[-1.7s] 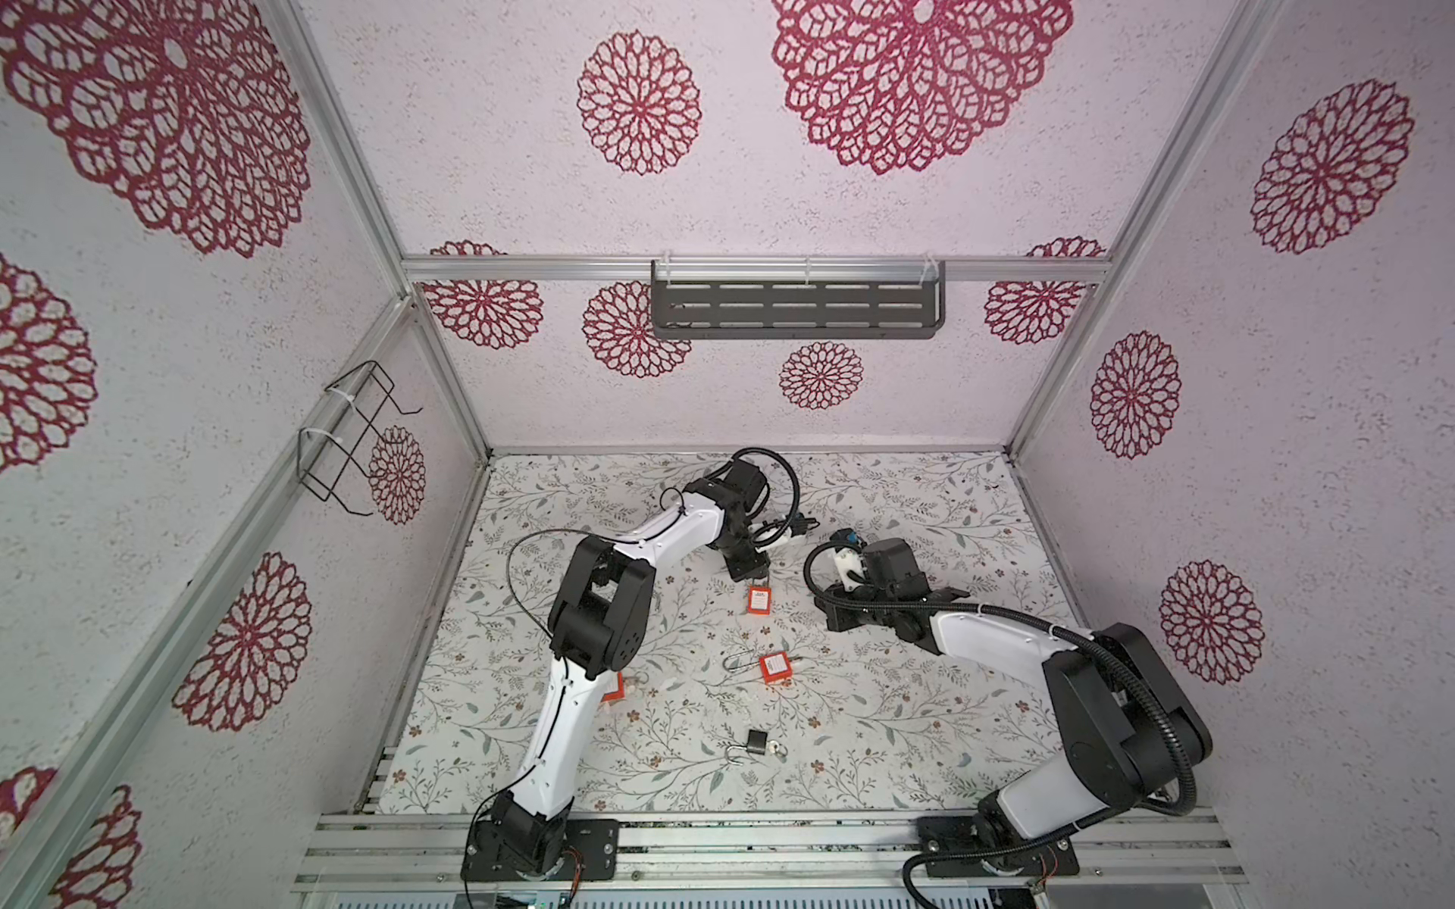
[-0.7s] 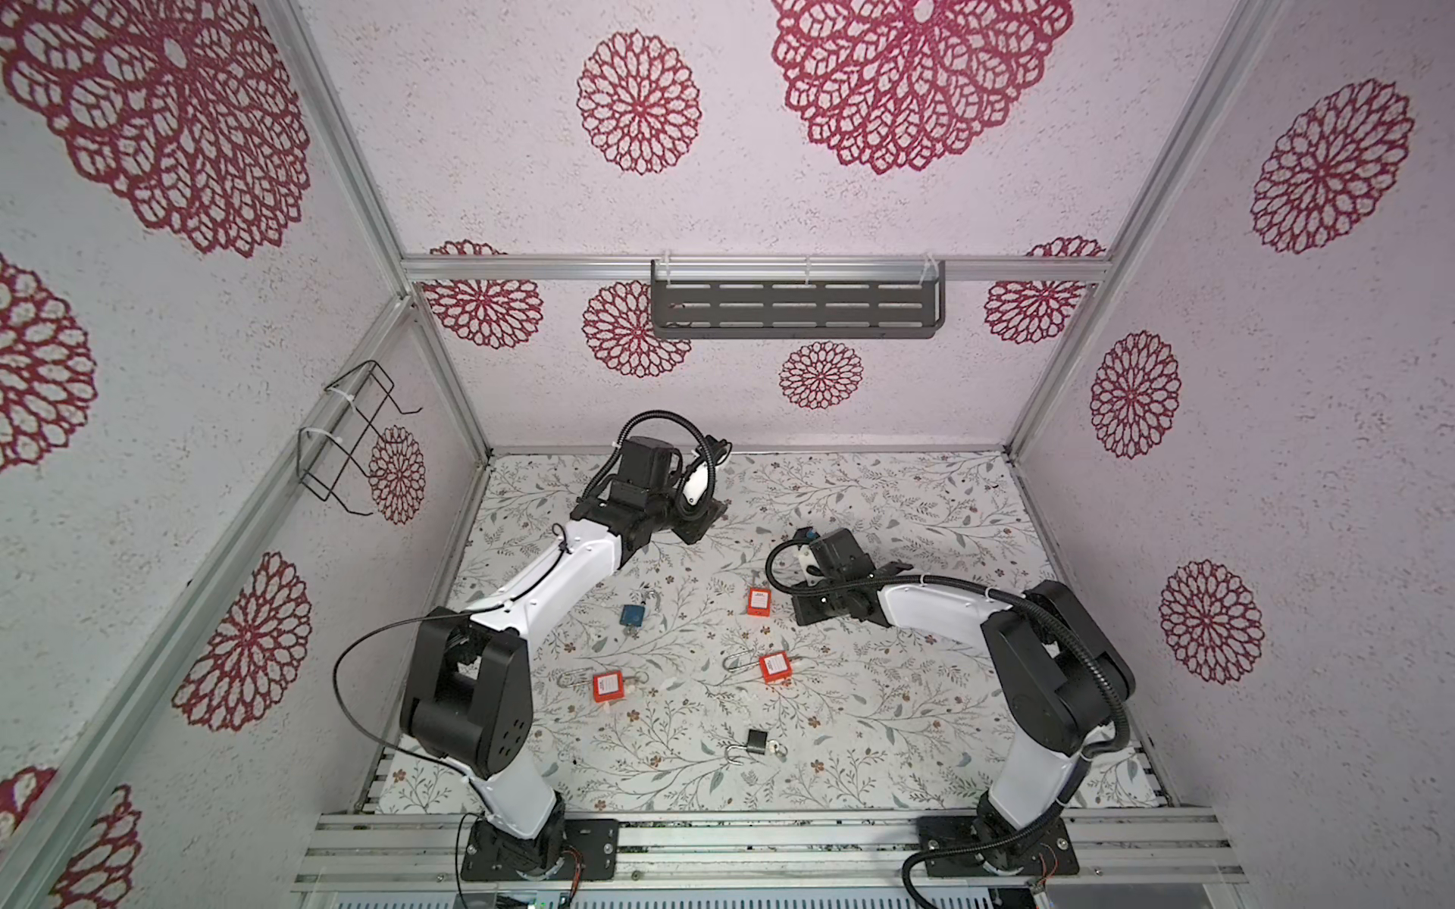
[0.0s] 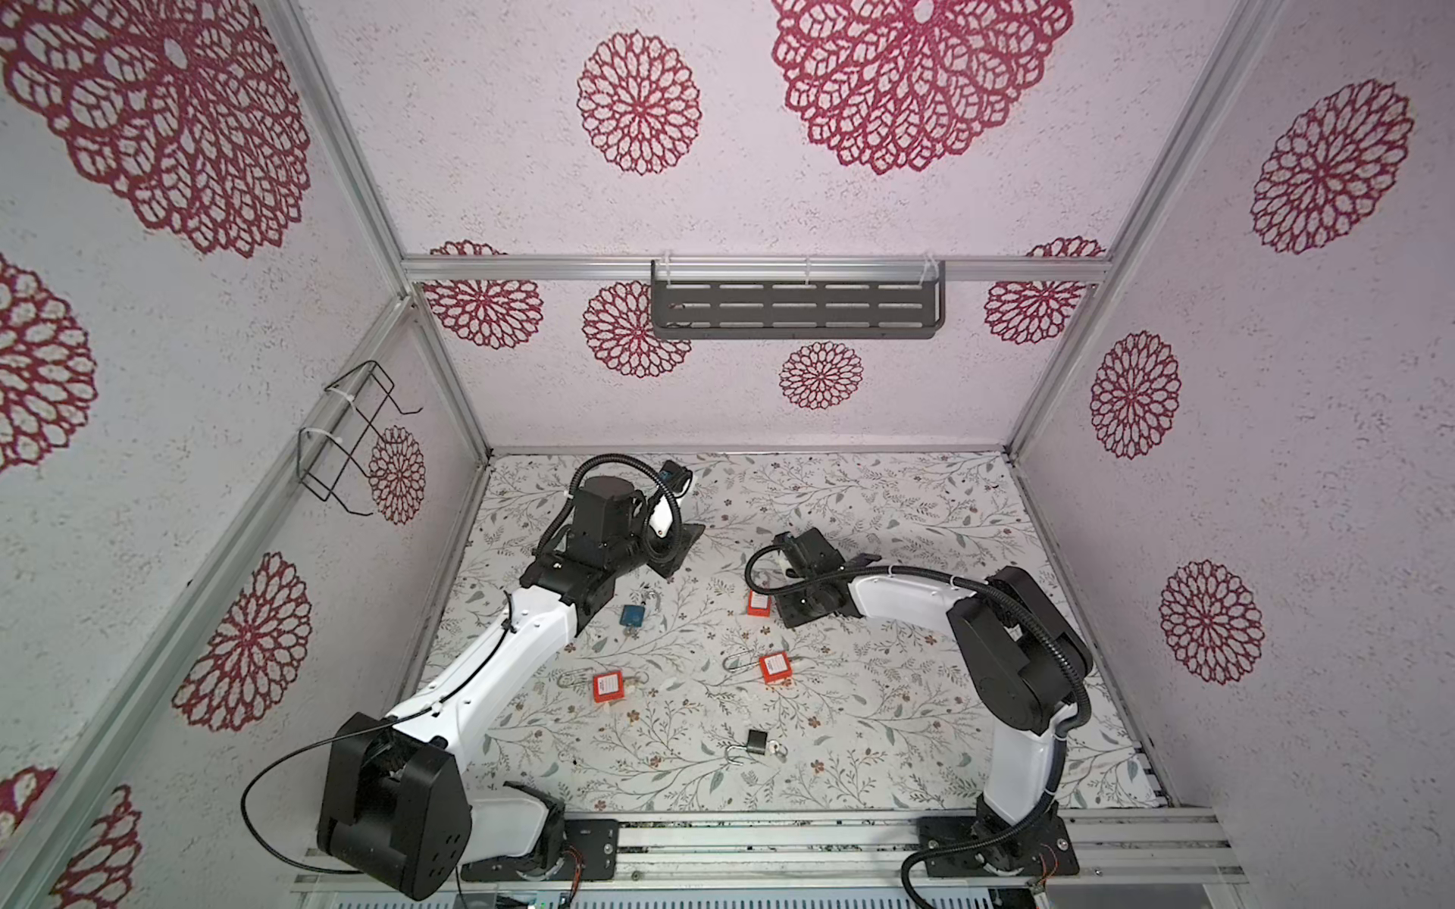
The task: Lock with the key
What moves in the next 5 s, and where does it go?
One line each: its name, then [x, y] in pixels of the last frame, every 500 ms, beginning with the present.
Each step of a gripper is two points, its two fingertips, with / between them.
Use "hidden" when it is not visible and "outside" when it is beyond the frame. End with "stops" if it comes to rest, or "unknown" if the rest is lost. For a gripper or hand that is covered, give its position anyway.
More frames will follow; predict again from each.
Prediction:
red padlock: [775, 668] [775, 668] [775, 668] [775, 668] [775, 668] [775, 668] [774, 668] [787, 642] [797, 613] [793, 600] [791, 594]
robot's left gripper: [677, 511]/[701, 528] [673, 515]/[699, 533] [657, 521]/[705, 549] [647, 513]/[697, 536] [650, 517]/[698, 541] [651, 518]/[699, 543] [660, 523]/[703, 550] [697, 532]/[711, 562] [735, 556]/[740, 587] [739, 565]/[744, 594] [745, 570]/[748, 588]
robot's right gripper: [784, 608]/[795, 605] [799, 601]/[821, 580] [797, 663]/[801, 624] [781, 676]/[778, 632] [781, 684]/[773, 648] [782, 683]/[776, 657] [778, 682]/[772, 661] [789, 642]/[787, 619] [806, 622]/[806, 598] [801, 607]/[801, 583] [796, 596]/[797, 572]

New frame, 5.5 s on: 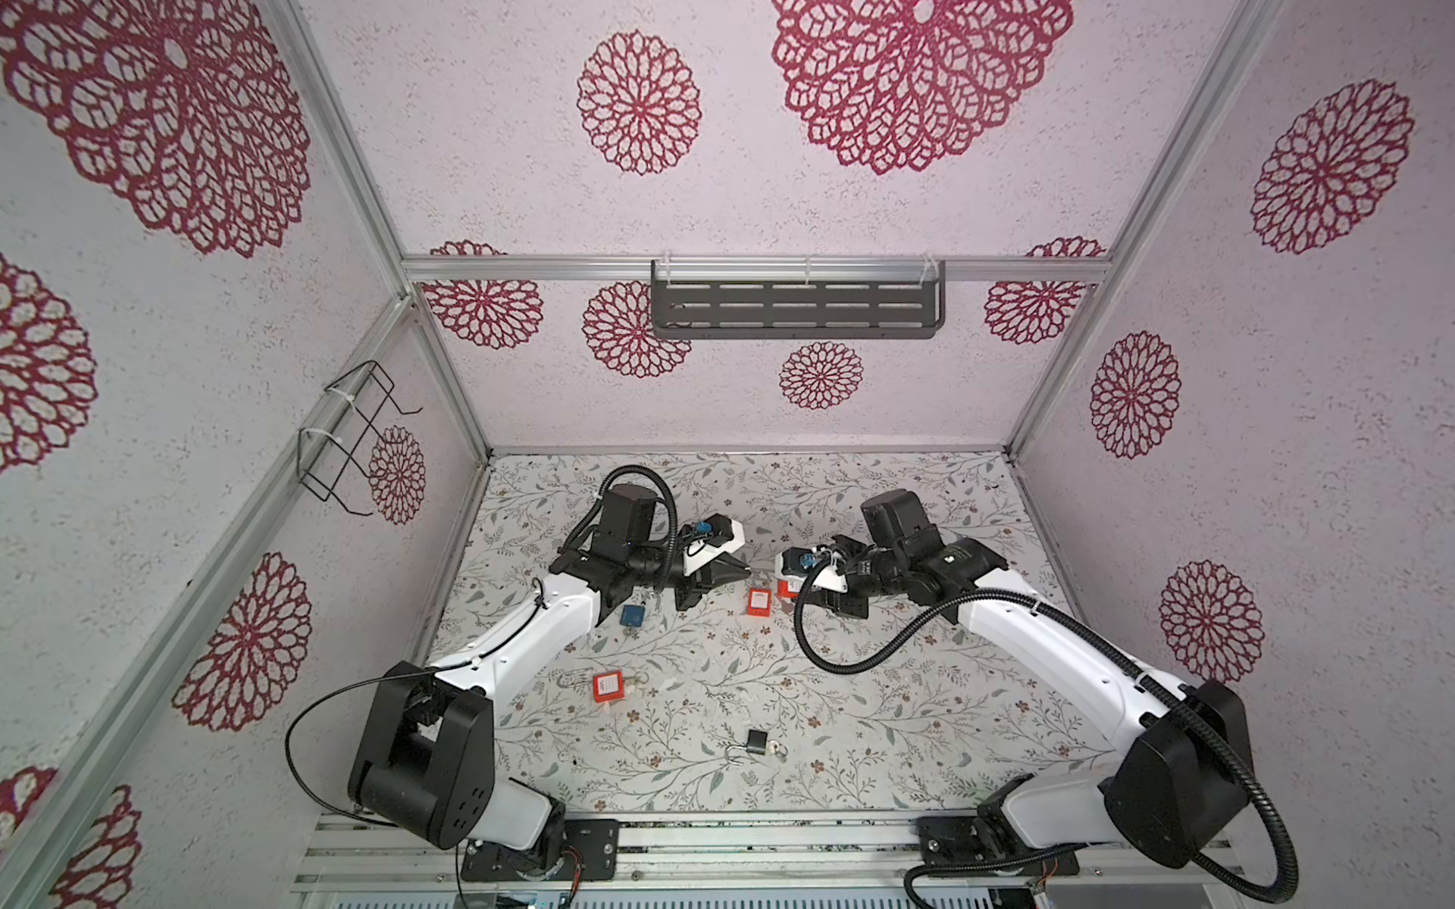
red padlock: [789, 589] [789, 580] [797, 569] [806, 566] [809, 566] [808, 567] [806, 569] [802, 565] [799, 554] [798, 546] [797, 542]
robot's left gripper: [748, 570]/[749, 575] [750, 572]/[750, 574] [758, 556]/[758, 559] [764, 559]/[765, 562] [766, 561]/[766, 564] [767, 562]/[767, 565] [771, 563]/[772, 566] [777, 561]/[777, 564] [771, 551]/[771, 553] stops
robot's right gripper: [796, 597]/[796, 572] [795, 593]/[799, 550] [816, 577]/[821, 534] [813, 587]/[814, 556] [812, 581]/[812, 567] [811, 582]/[811, 569] [813, 584]/[813, 571] [806, 579]/[806, 567] [802, 567]/[802, 555] stops

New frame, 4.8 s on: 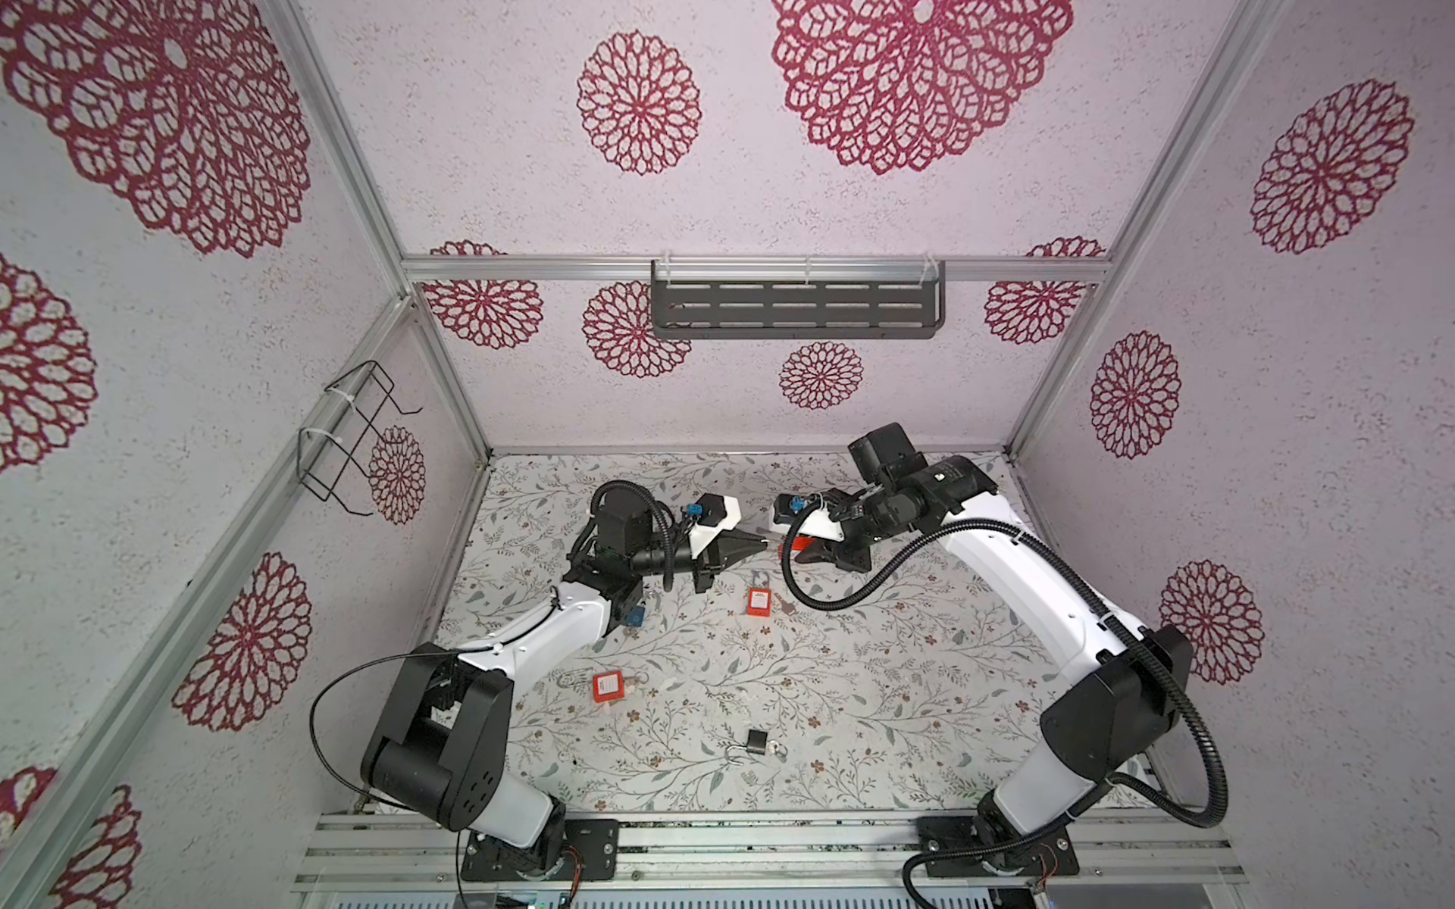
red padlock: [798, 543] [794, 538] [789, 527] [791, 514] [794, 519] [799, 528] stops
robot's left gripper: [766, 544]/[766, 546] [761, 541]/[762, 543] [756, 522]/[757, 524] [758, 512]/[758, 514] [761, 517]/[762, 520] [766, 525]/[766, 527] stops
robot's right gripper: [797, 558]/[797, 546] [796, 554]/[795, 535] [802, 549]/[805, 503] [850, 544]/[861, 504] [840, 537]/[846, 511] [837, 549]/[840, 529] [833, 551]/[836, 535] [830, 552]/[832, 540] [830, 547]/[832, 533] [835, 551]/[840, 515] [829, 560]/[831, 534]

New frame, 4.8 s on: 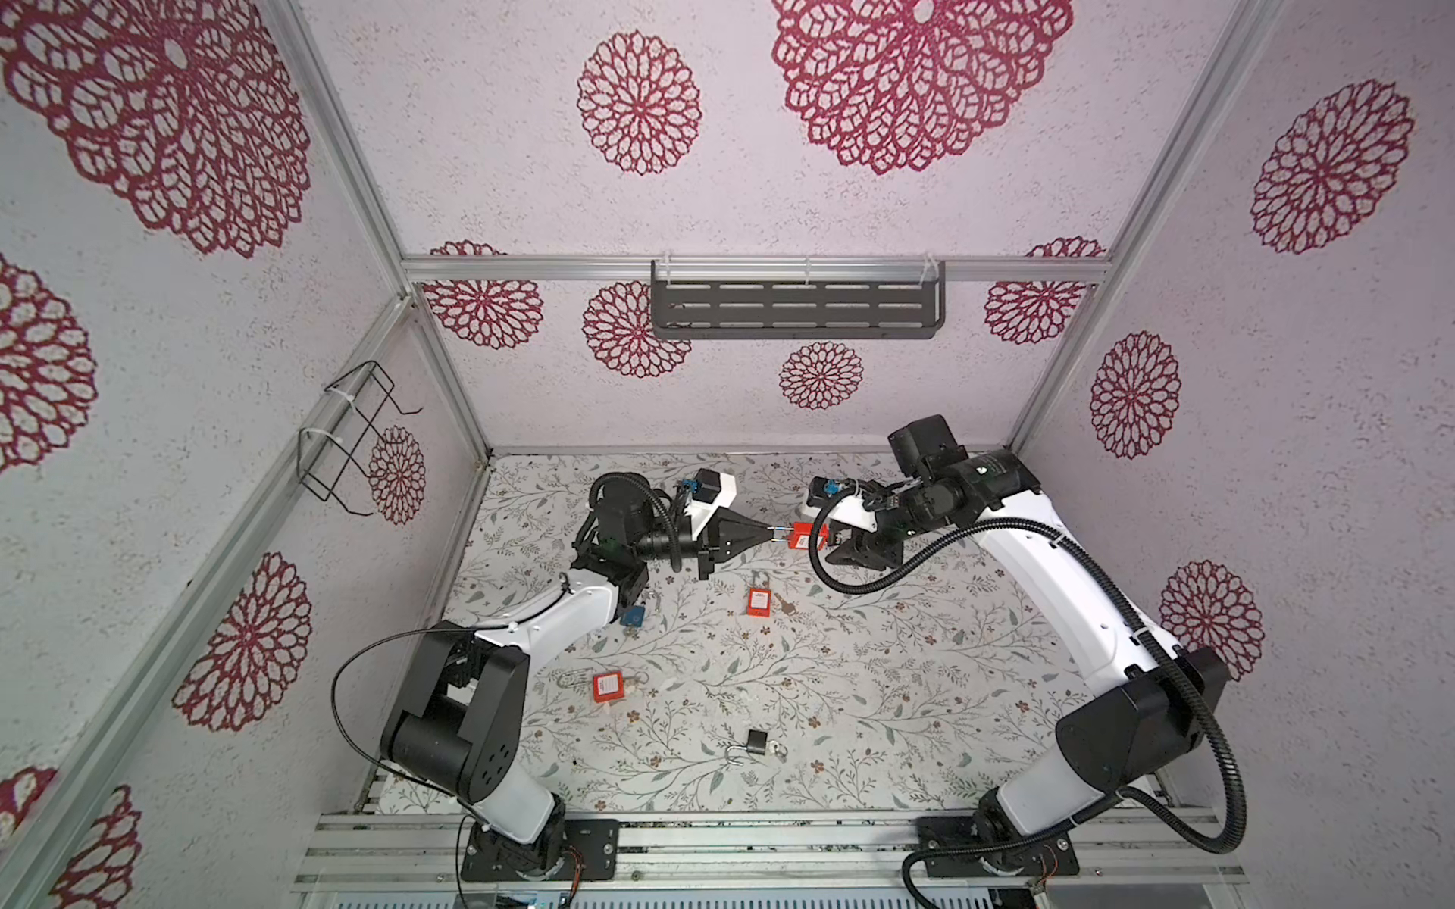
robot's right gripper: [830, 560]/[833, 530] [828, 556]/[829, 537] [829, 563]/[830, 549] [829, 564]/[832, 527] [842, 569]/[845, 541] [838, 554]/[840, 536] [836, 549]/[837, 542] [837, 557]/[837, 555] [836, 561]/[836, 560] stops

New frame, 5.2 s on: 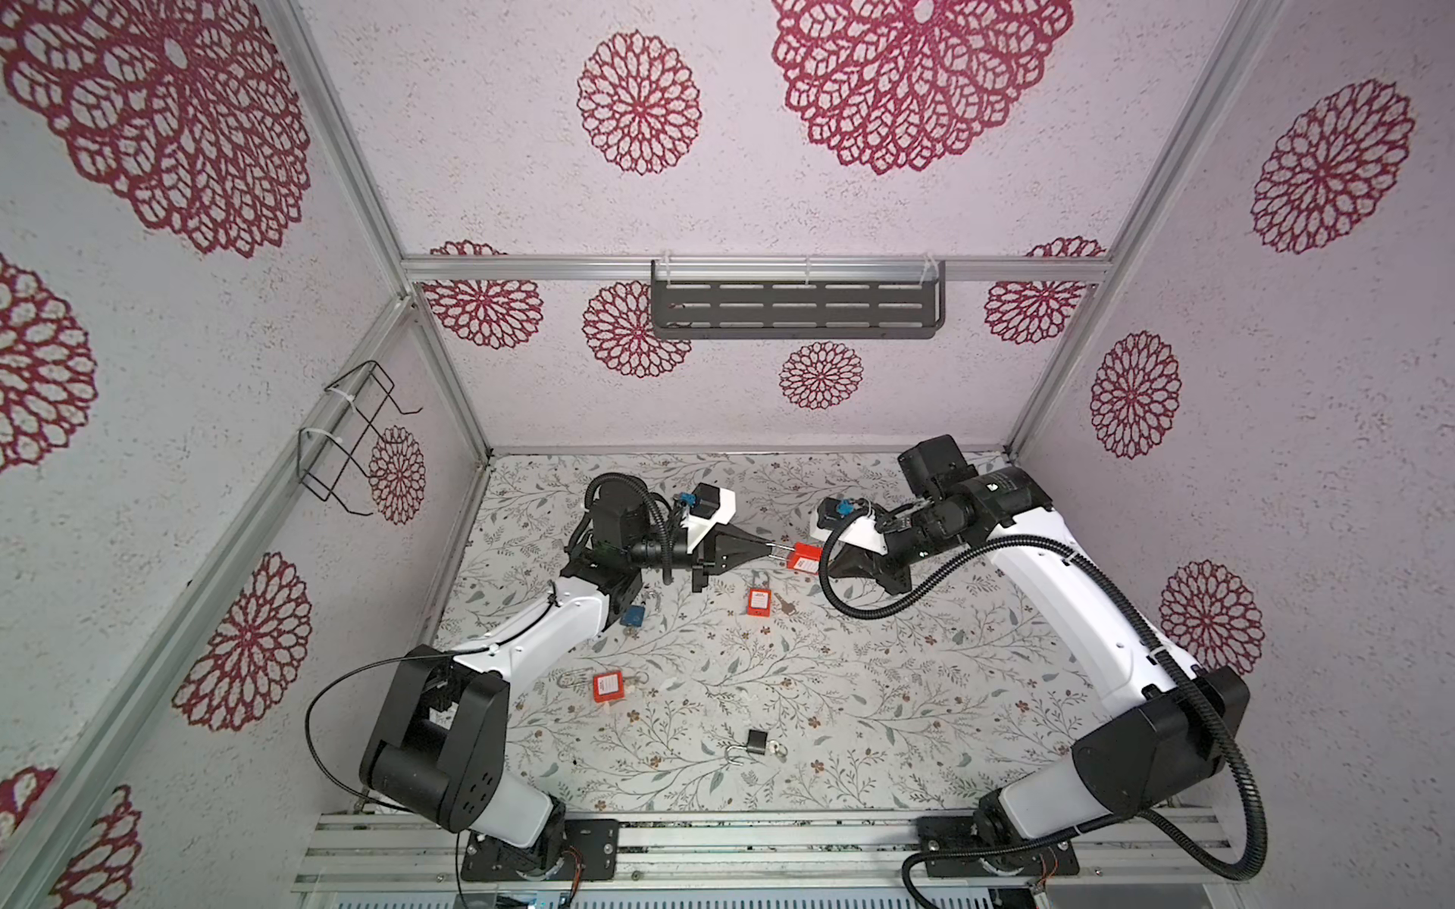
small metal key: hidden [825, 541] [829, 542] [832, 544] [832, 545] [831, 548] [829, 554] [829, 560] [833, 564] stops
robot's right gripper: [833, 573]/[833, 572] [842, 589]/[844, 559] [851, 574]/[860, 546] [837, 552]/[841, 537] [834, 549]/[836, 542] [833, 551]/[833, 548] [832, 551]/[832, 550] [832, 560]/[832, 559] [839, 565]/[839, 564] stops

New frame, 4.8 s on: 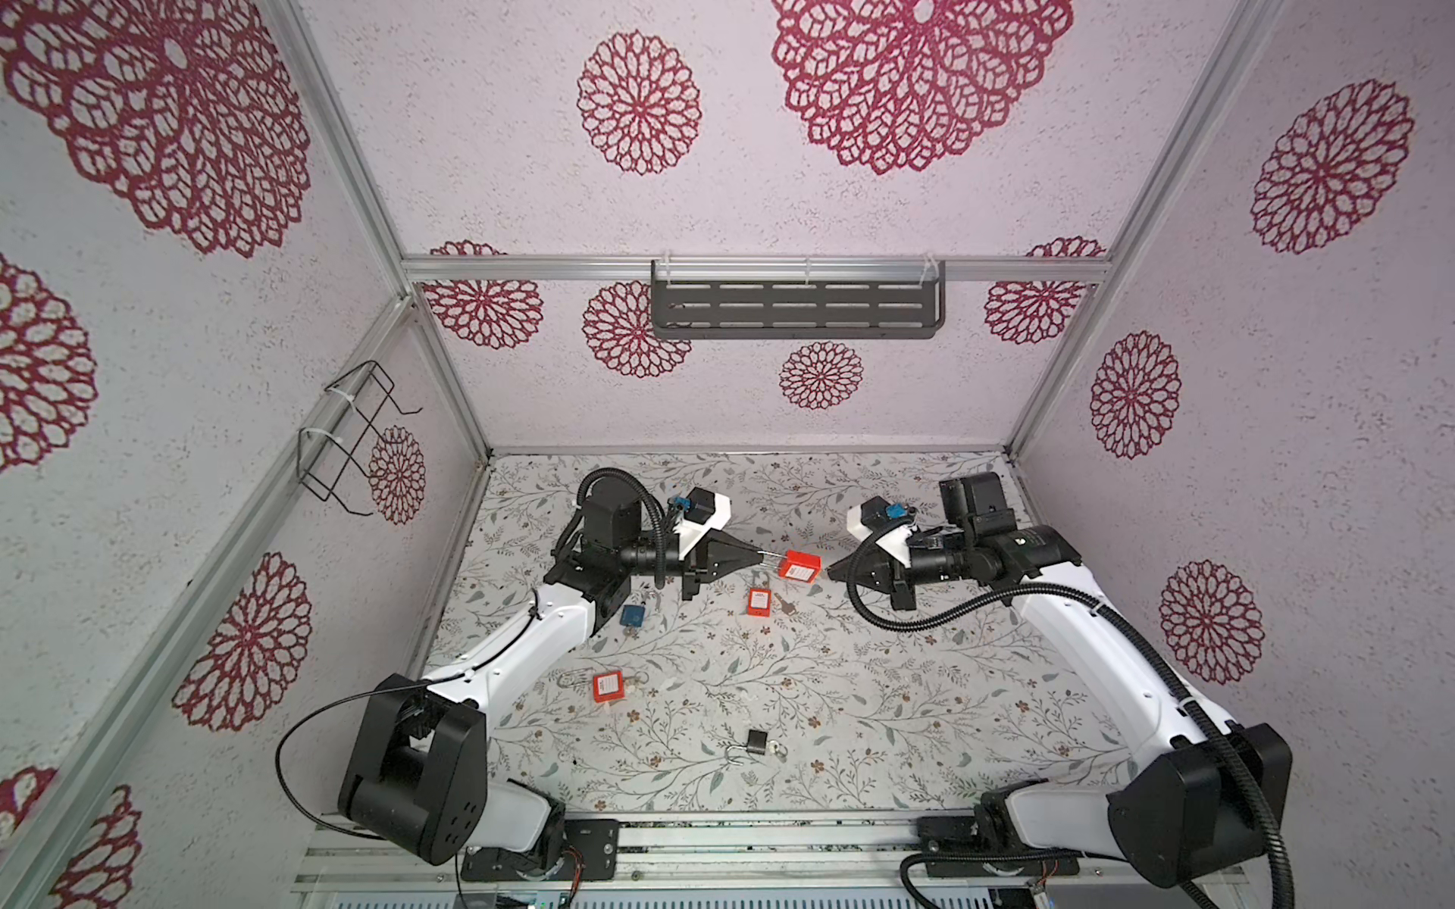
red padlock: [796, 566] [796, 566] [780, 557] [755, 554] [716, 590] [696, 605] stops
robot's left gripper: [759, 553]/[759, 555] [758, 553]/[758, 556] [744, 549]/[744, 551] [724, 530]/[724, 533] [696, 574]/[696, 576] [687, 588]/[687, 590] [698, 594]/[698, 596] [704, 597]/[704, 599] [707, 585]/[707, 593] [707, 573]/[707, 583] [709, 562]/[711, 575]
robot's right gripper: [832, 573]/[832, 572] [840, 574]/[840, 573] [839, 580]/[839, 579] [860, 587]/[860, 587] [871, 599]/[872, 598] [862, 606]/[863, 606] [860, 610]/[860, 610] [857, 614]/[857, 613] [853, 613]/[854, 613] stops

